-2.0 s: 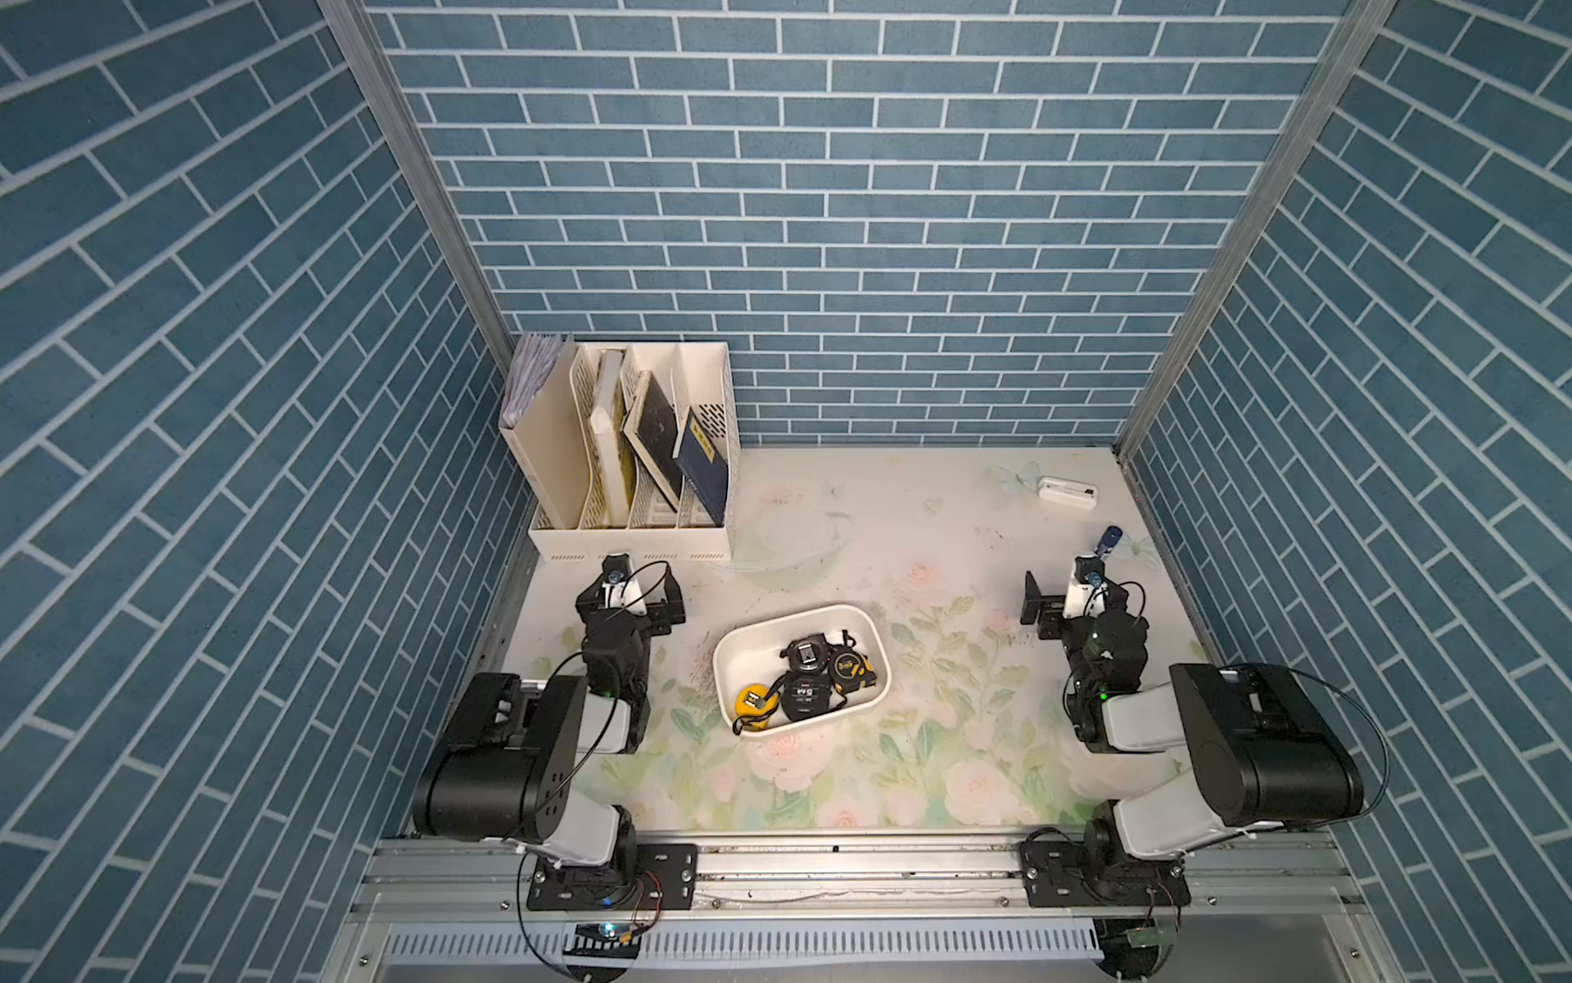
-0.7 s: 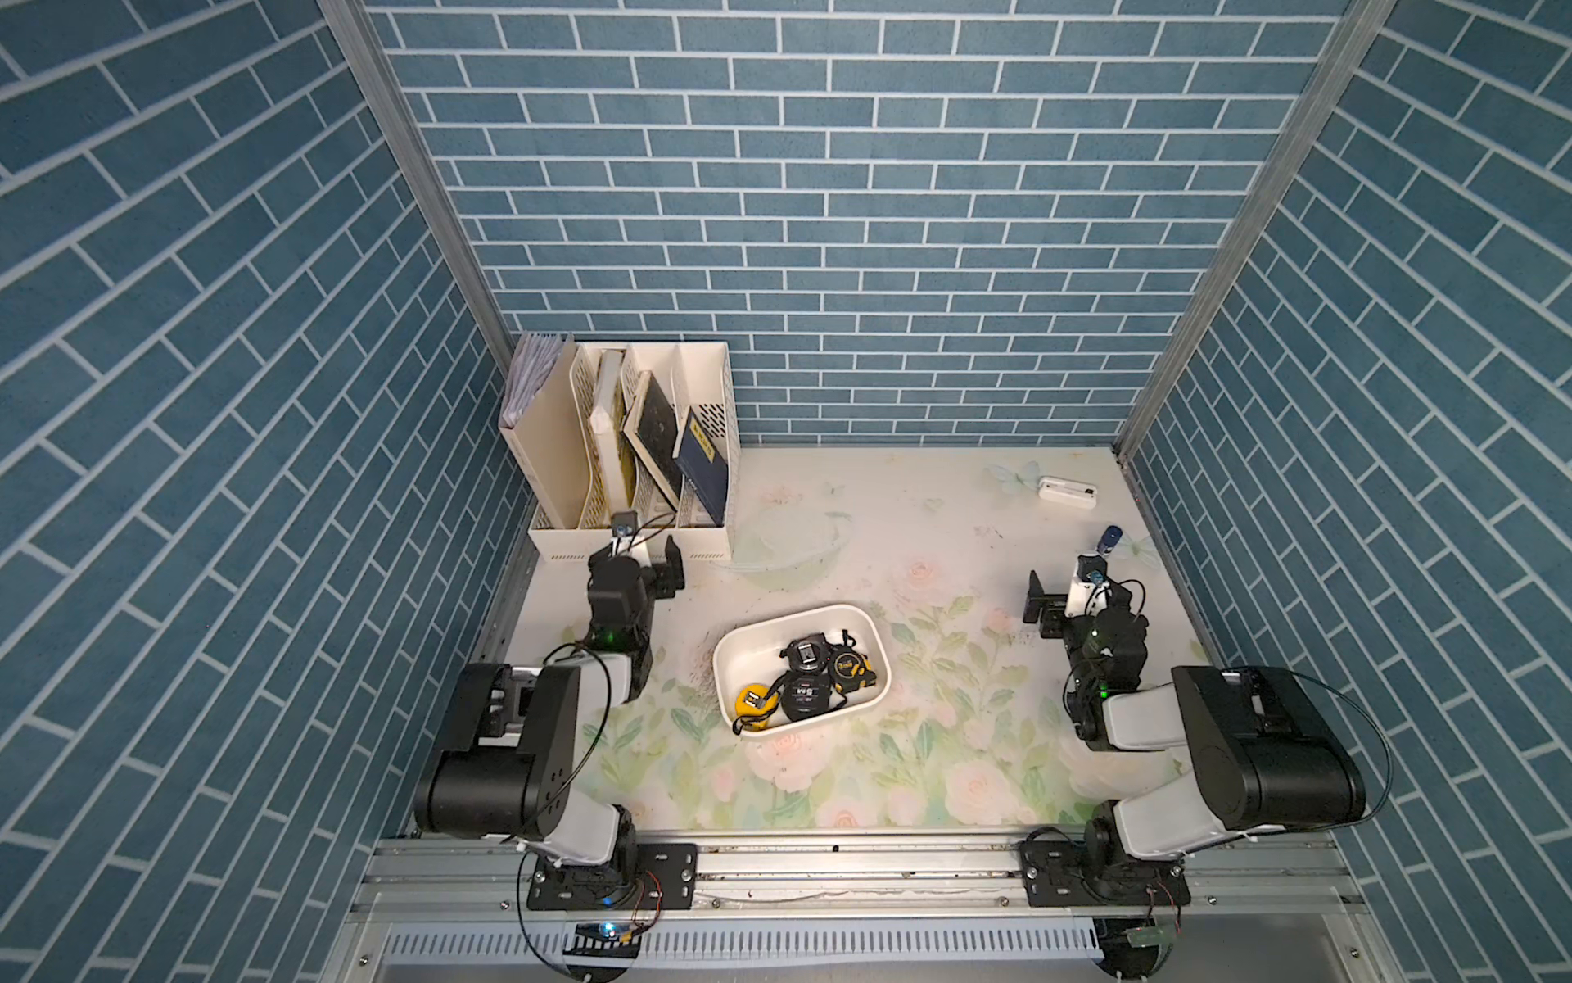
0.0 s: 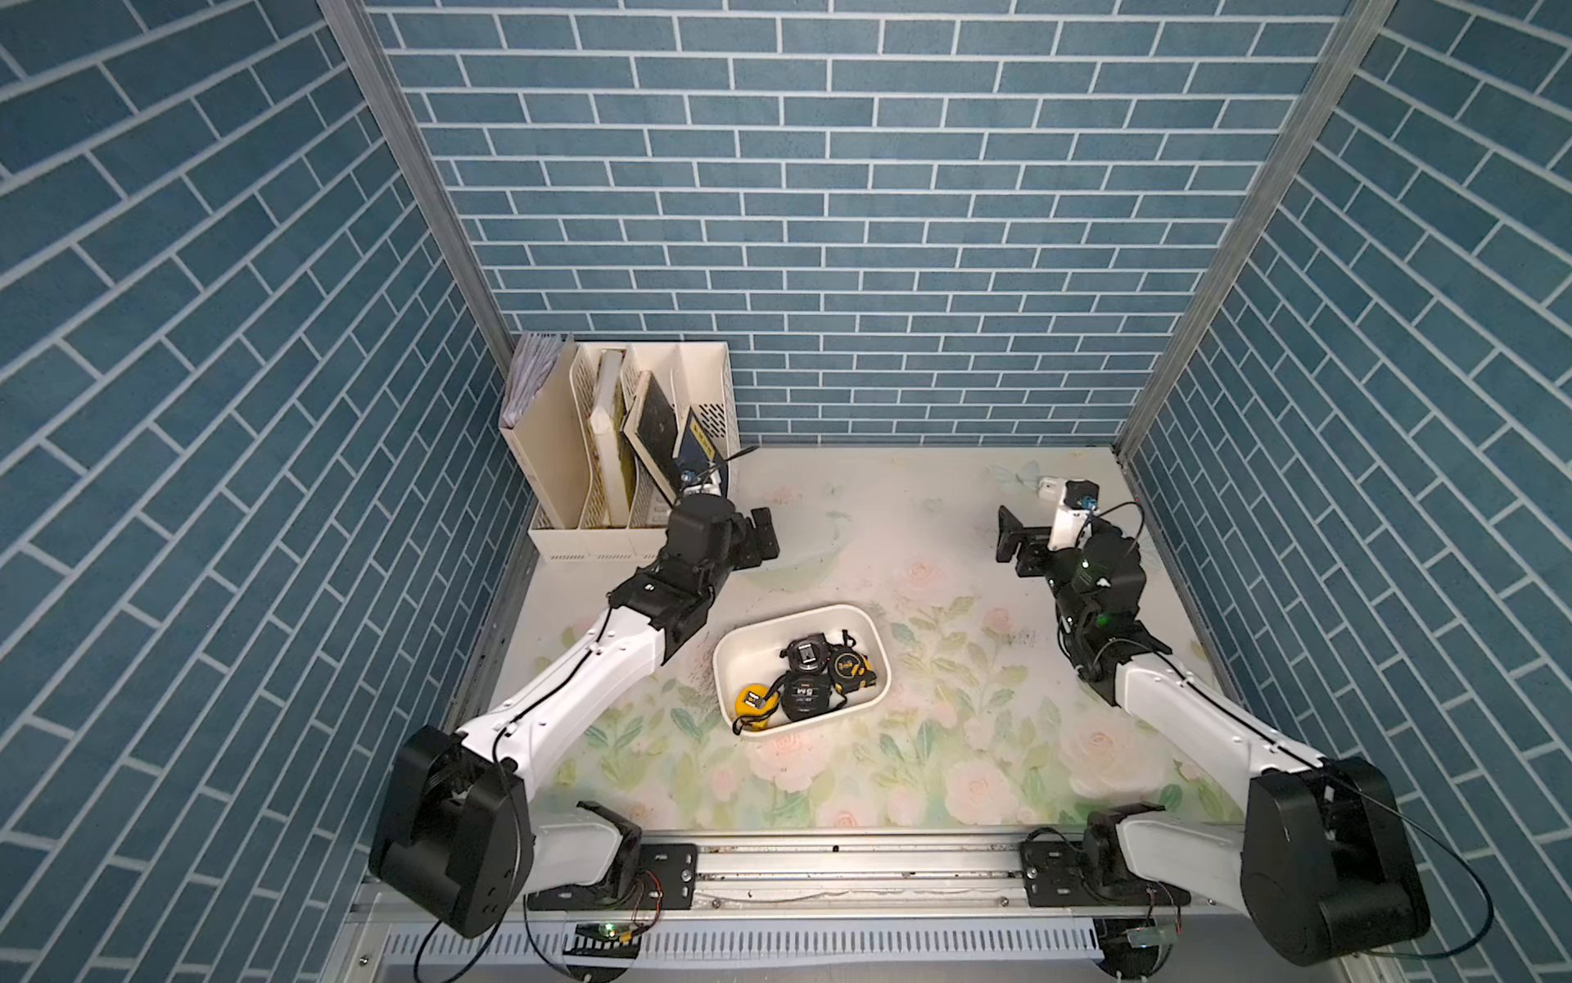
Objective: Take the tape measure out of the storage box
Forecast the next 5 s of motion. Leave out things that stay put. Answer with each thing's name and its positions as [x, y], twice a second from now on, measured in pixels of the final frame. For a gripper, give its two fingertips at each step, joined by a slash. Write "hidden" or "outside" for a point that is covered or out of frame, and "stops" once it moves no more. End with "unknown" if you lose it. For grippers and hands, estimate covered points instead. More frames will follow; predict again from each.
black tape measure with yellow label: [808, 654] [808, 654] [808, 654] hidden hidden hidden [808, 656] hidden [860, 528] [861, 535] [864, 547]
left gripper: [710, 516]/[766, 509] [791, 624]/[845, 622] [793, 654]/[845, 649] [792, 662]/[840, 656] [791, 666]/[834, 660] [791, 664]/[829, 657] [793, 648]/[831, 641] [807, 600]/[843, 597] [836, 540]/[864, 555] [851, 521]/[872, 547] [857, 530]/[872, 560]
right gripper: [1002, 506]/[1078, 516] [958, 541]/[1024, 546] [970, 541]/[1037, 546] [974, 542]/[1040, 547] [975, 543]/[1041, 548] [974, 543]/[1040, 548] [969, 545]/[1034, 550] [959, 553]/[1020, 554] [950, 565]/[1002, 557] [931, 576]/[981, 558] [908, 585]/[957, 559]

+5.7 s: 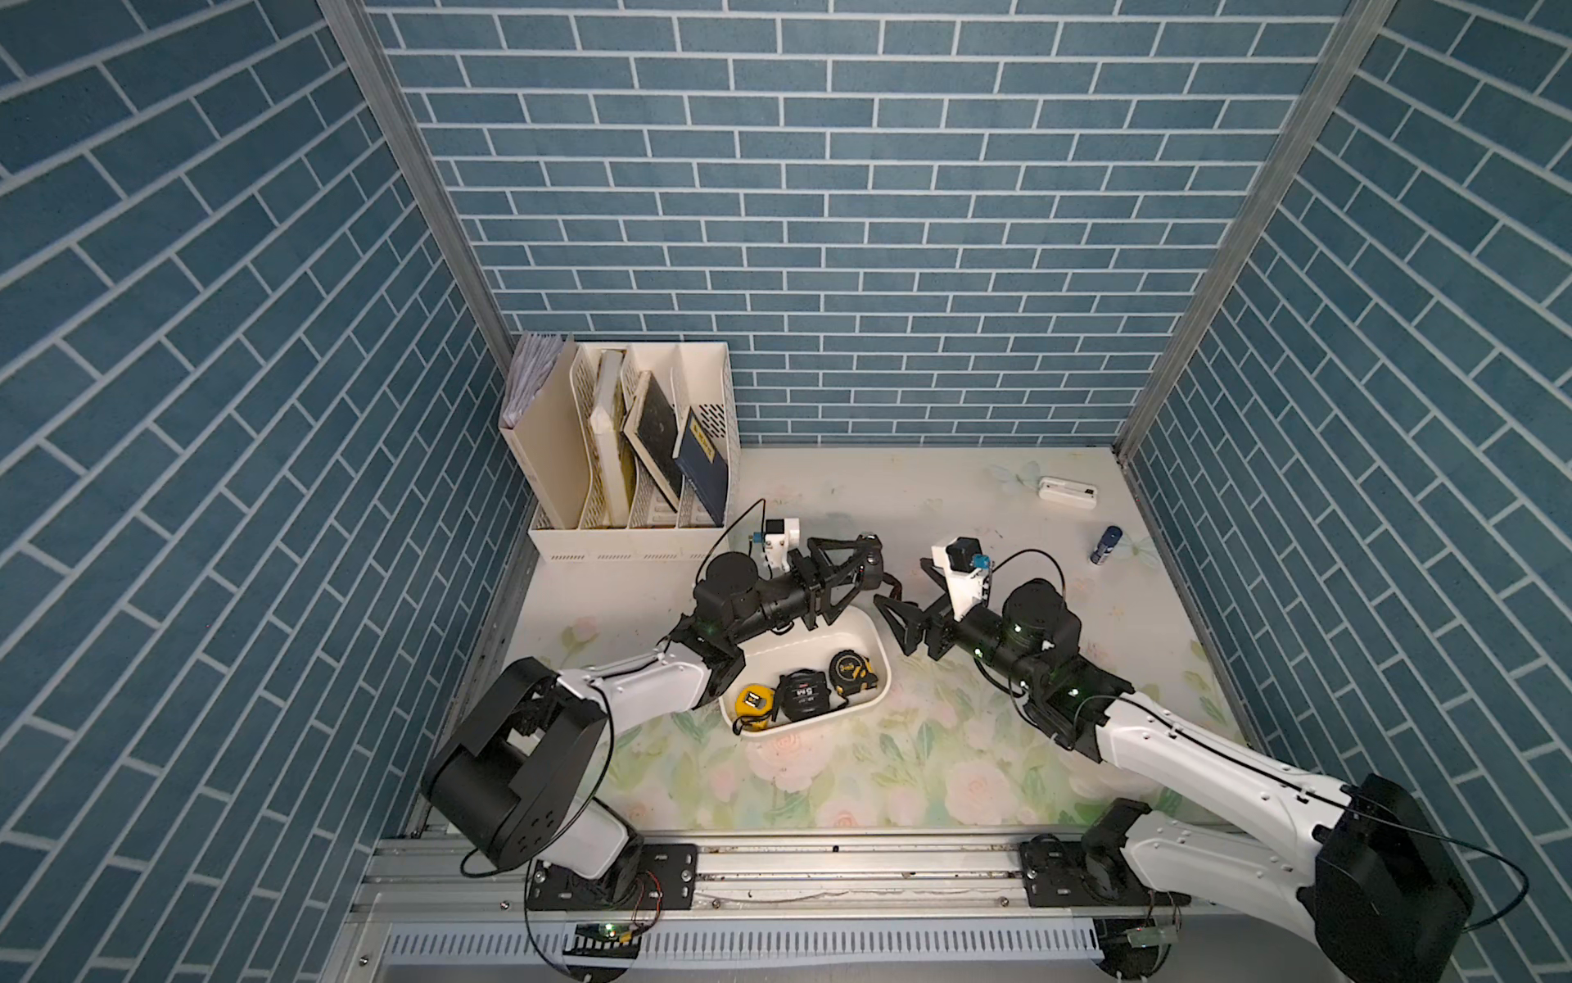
black tape measure with yellow label: [867, 563] [871, 567] [874, 568] [876, 564] [877, 560] [907, 569] [948, 624] [976, 623] [1000, 619] [1024, 614] [1028, 614]
left gripper: [865, 543]/[872, 580] [869, 548]/[876, 584] [871, 550]/[877, 585] [870, 550]/[874, 581] [867, 550]/[869, 575] [861, 555]/[858, 582] [833, 553]/[850, 570] [809, 561]/[832, 581] [796, 562]/[821, 582] [783, 563]/[811, 582] [776, 575]/[809, 590]
right gripper: [875, 597]/[924, 560] [856, 599]/[899, 560] [856, 592]/[888, 556] [862, 582]/[886, 551] [867, 573]/[884, 546] [897, 574]/[915, 553] [938, 632]/[960, 617] [965, 632]/[987, 615] [989, 629]/[1009, 608] [1012, 627]/[1032, 602] [979, 613]/[1020, 598]

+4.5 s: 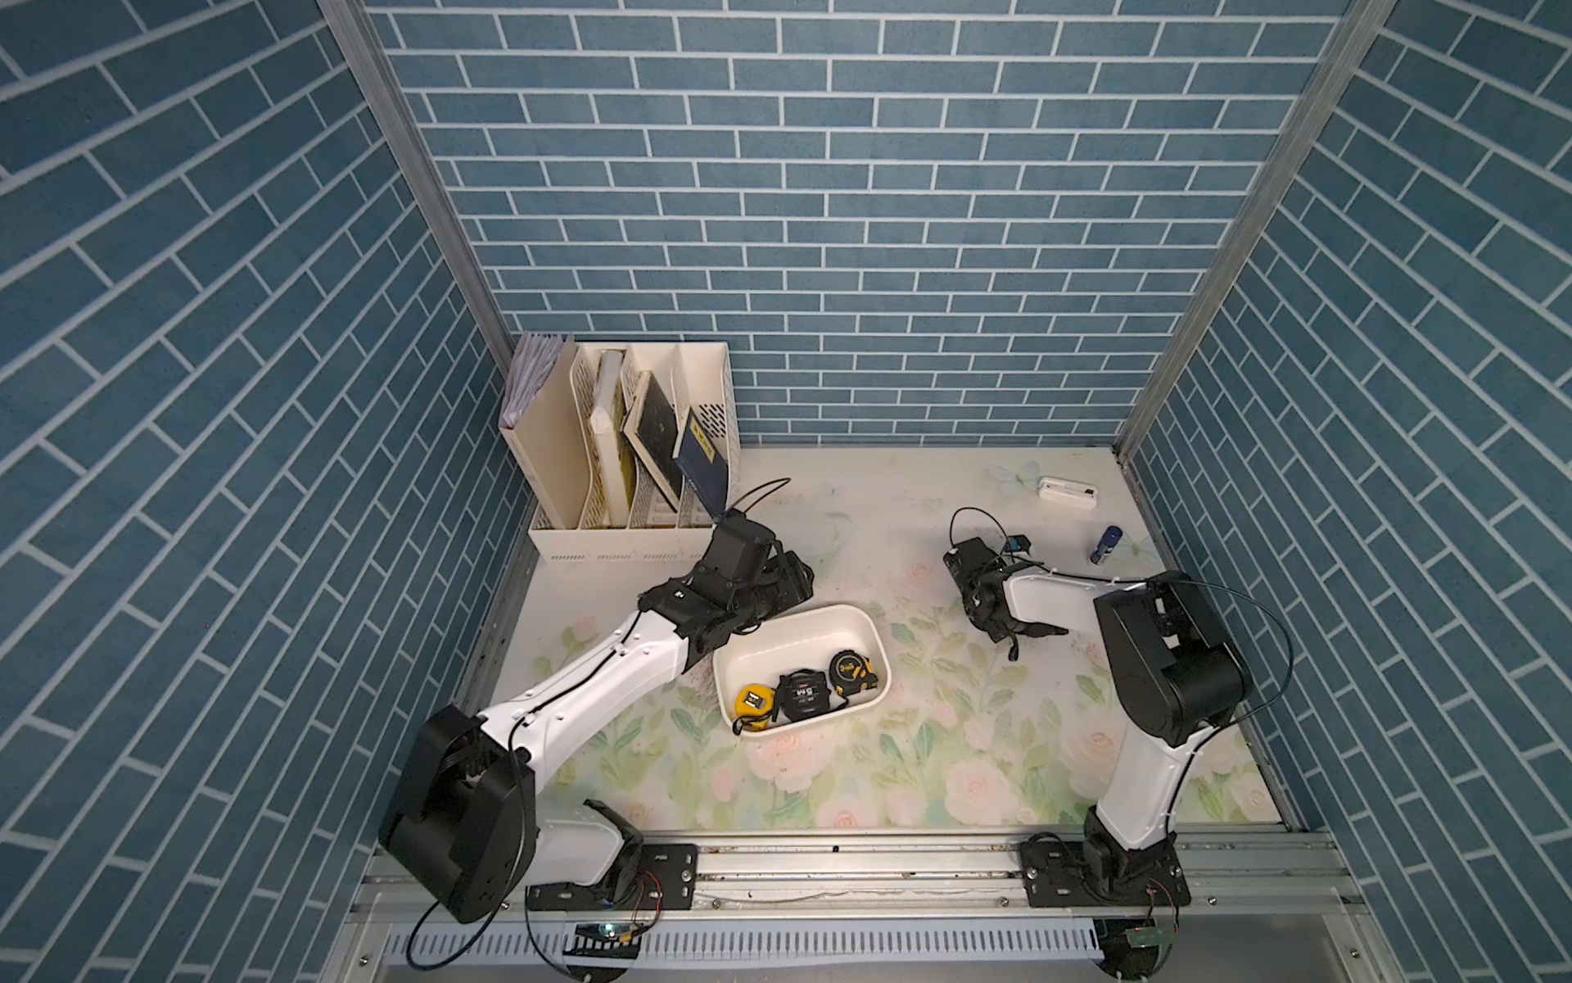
left gripper: [783, 563]/[811, 582] [776, 575]/[809, 590] [793, 621]/[835, 629] [816, 665]/[865, 668] [831, 671]/[876, 680] stops
right gripper: [1012, 627]/[1032, 602] [979, 613]/[1020, 598] [974, 593]/[1027, 585] [977, 578]/[1036, 573] [972, 580]/[1031, 573] [970, 580]/[1028, 573] [966, 580]/[1024, 573] stops

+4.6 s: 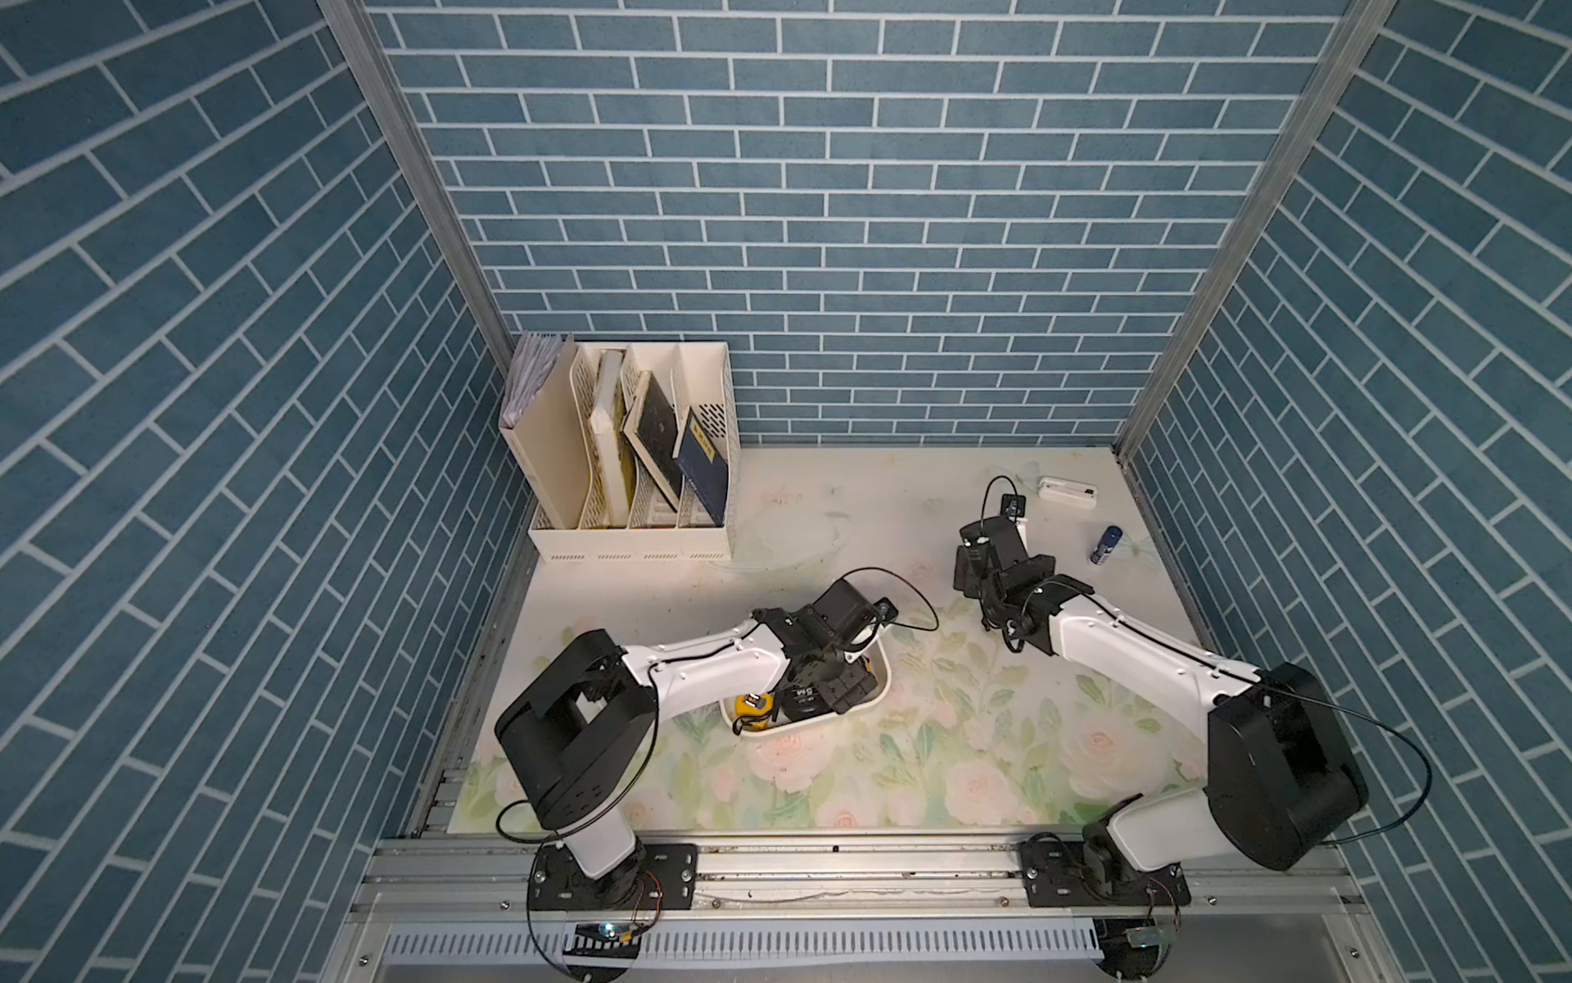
round black and yellow tape measure: [850, 668] [850, 668] [849, 668] [844, 664] [846, 629] [866, 589] [873, 573] [876, 557] [879, 541] stops
left gripper: [830, 668]/[865, 688] [833, 664]/[865, 681] [831, 664]/[863, 679] [827, 659]/[860, 673] [830, 627]/[863, 636] [854, 594]/[882, 592] [865, 579]/[886, 573] [866, 551]/[884, 562] [867, 524]/[882, 550] stops
right gripper: [958, 578]/[1014, 570] [958, 575]/[1014, 568] [958, 574]/[1014, 566] [958, 573]/[1014, 565] [971, 572]/[1029, 567] [974, 573]/[1034, 573] [941, 577]/[995, 574] [916, 575]/[966, 565] [892, 573]/[936, 555] [875, 570]/[919, 550] [857, 563]/[899, 538]

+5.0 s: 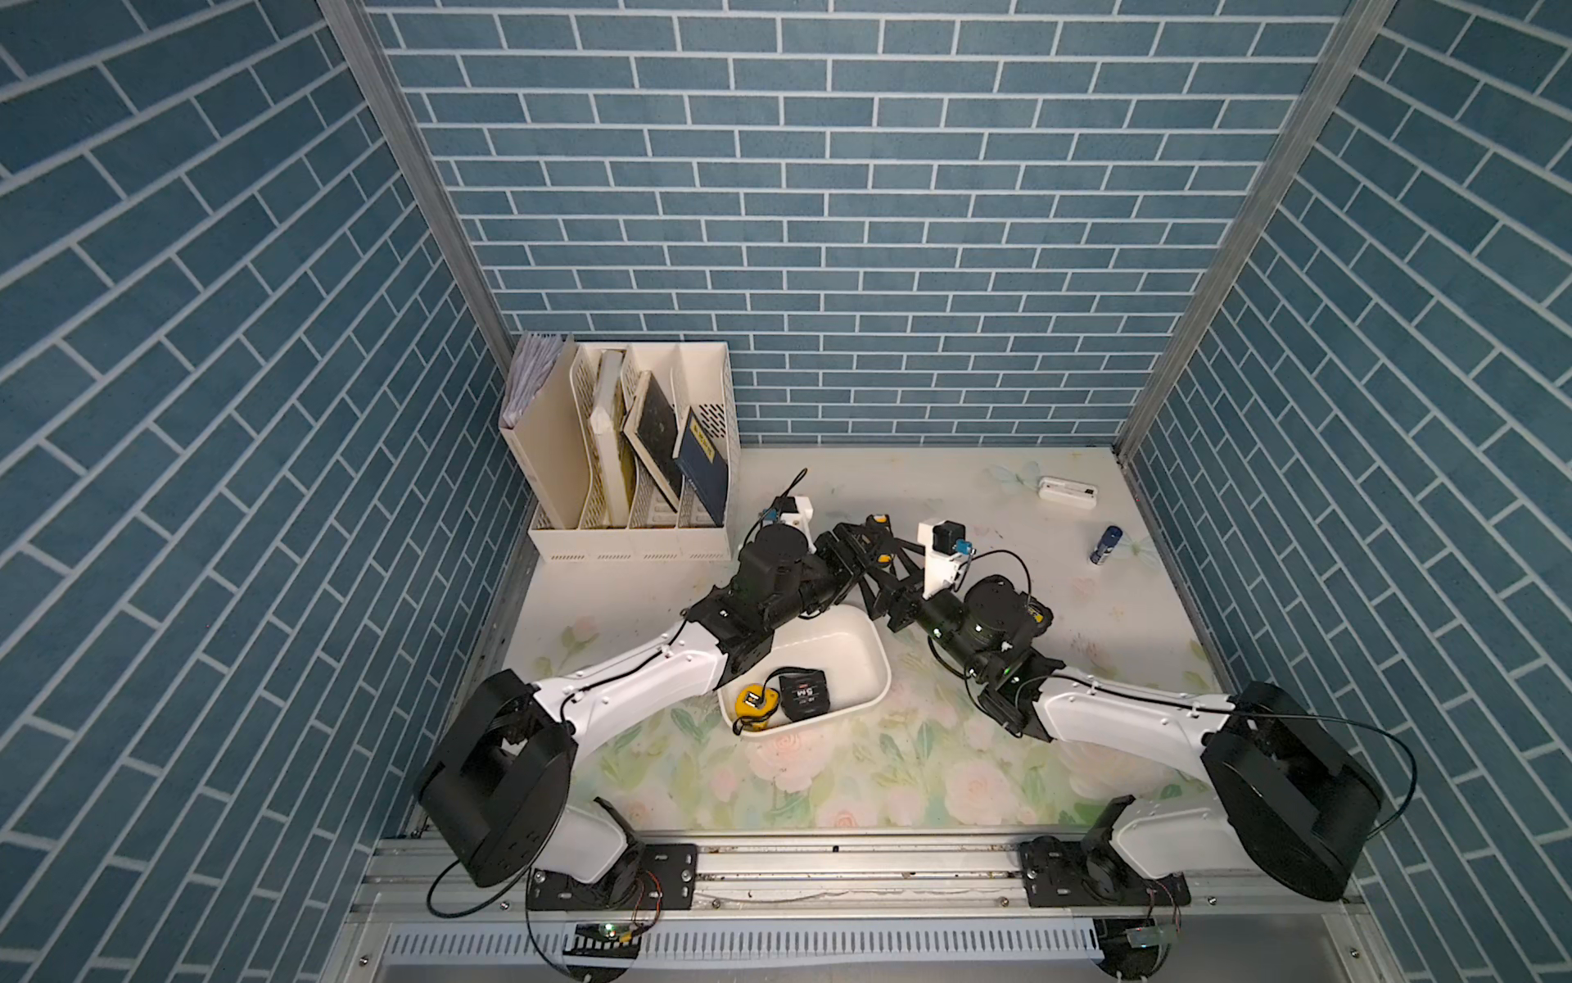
round black and yellow tape measure: [879, 541] [877, 538] [877, 536] [908, 541] [949, 559] [981, 620] [1003, 649] [1012, 659] [1018, 667] [1026, 672] [1036, 674]
left gripper: [865, 526]/[882, 553] [862, 523]/[879, 550] [855, 521]/[877, 553] [848, 518]/[876, 539] [842, 514]/[872, 527] [813, 552]/[840, 557] [802, 571]/[829, 569] [801, 578]/[829, 575] [801, 584]/[830, 581] [800, 590]/[831, 587] [797, 598]/[834, 593]
right gripper: [857, 563]/[899, 538] [862, 548]/[889, 531] [865, 546]/[889, 528] [895, 547]/[921, 532] [933, 563]/[963, 552] [966, 627]/[996, 609] [990, 659]/[1017, 637] [1001, 670]/[1027, 646] [1008, 678]/[1033, 652] [1015, 681]/[1042, 652] [1021, 676]/[1056, 642]

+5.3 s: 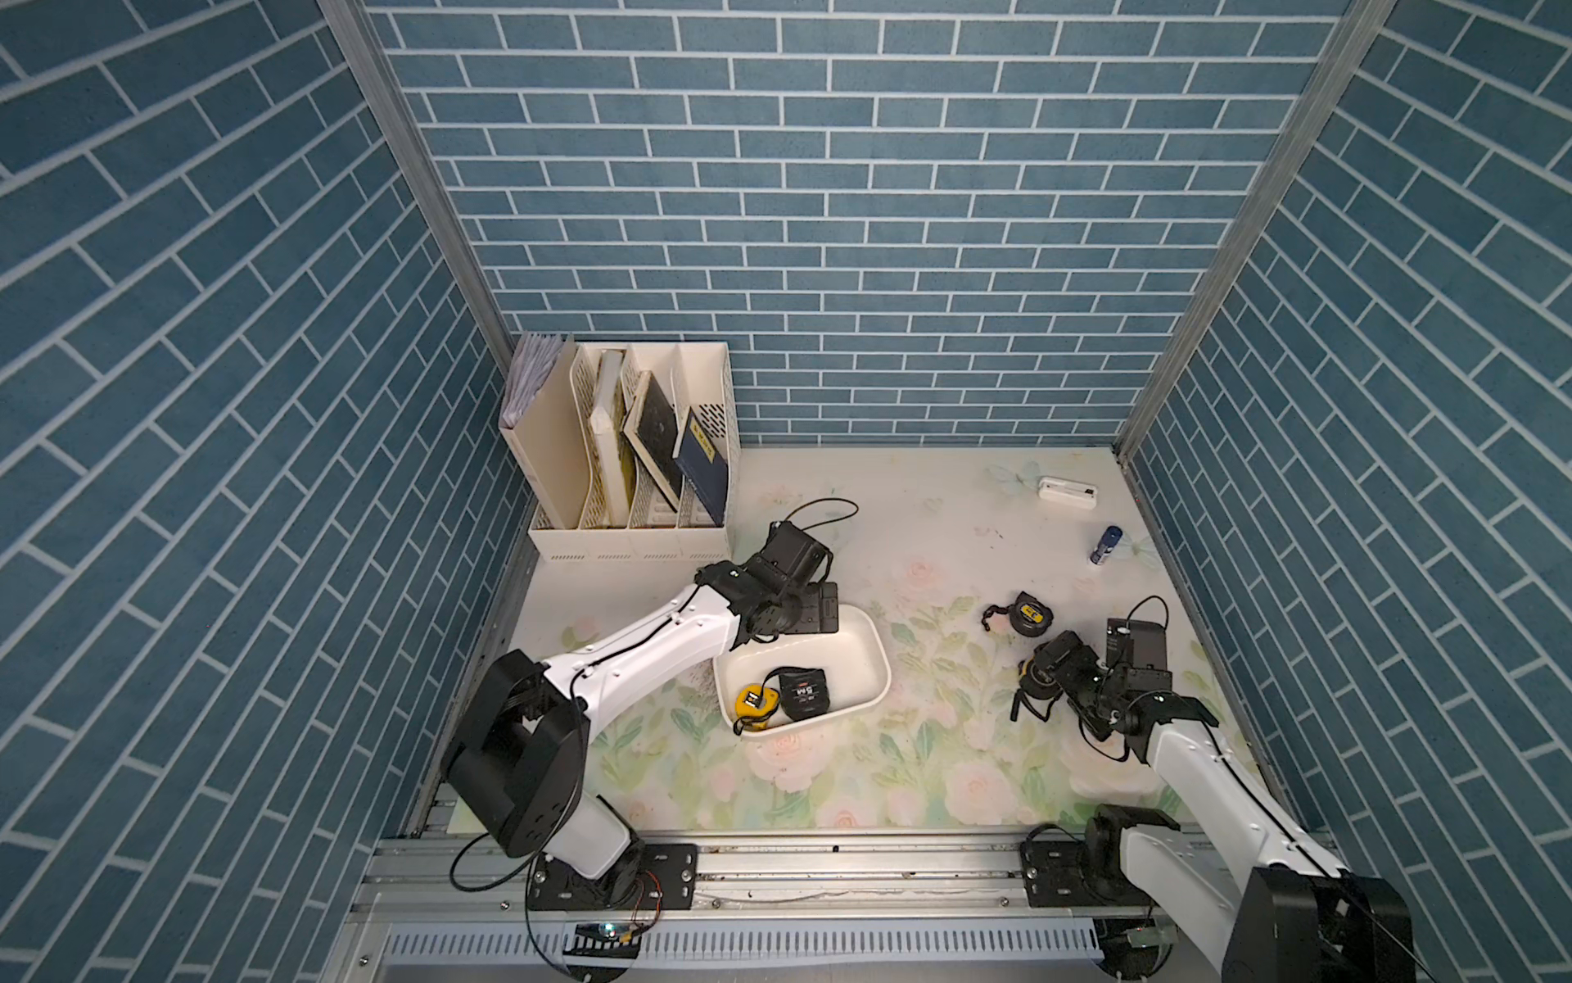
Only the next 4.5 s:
black tape measure with white label: [803, 693] [803, 693] [803, 693] [804, 693] [807, 691] [815, 659] [832, 581] [851, 532] stops
left gripper: [796, 602]/[835, 597] [796, 634]/[838, 633] [796, 666]/[841, 669] [795, 687]/[840, 691] [792, 689]/[834, 692] [798, 658]/[836, 660] [817, 577]/[850, 579] [839, 518]/[866, 540] stops
right gripper: [1024, 673]/[1064, 636] [1036, 654]/[1070, 619] [1047, 636]/[1077, 602] [1054, 624]/[1081, 592] [1054, 624]/[1081, 592] [1040, 621]/[1059, 590] [1004, 613]/[1006, 584] [927, 579]/[964, 570] [876, 568]/[908, 550] [857, 558]/[889, 538]

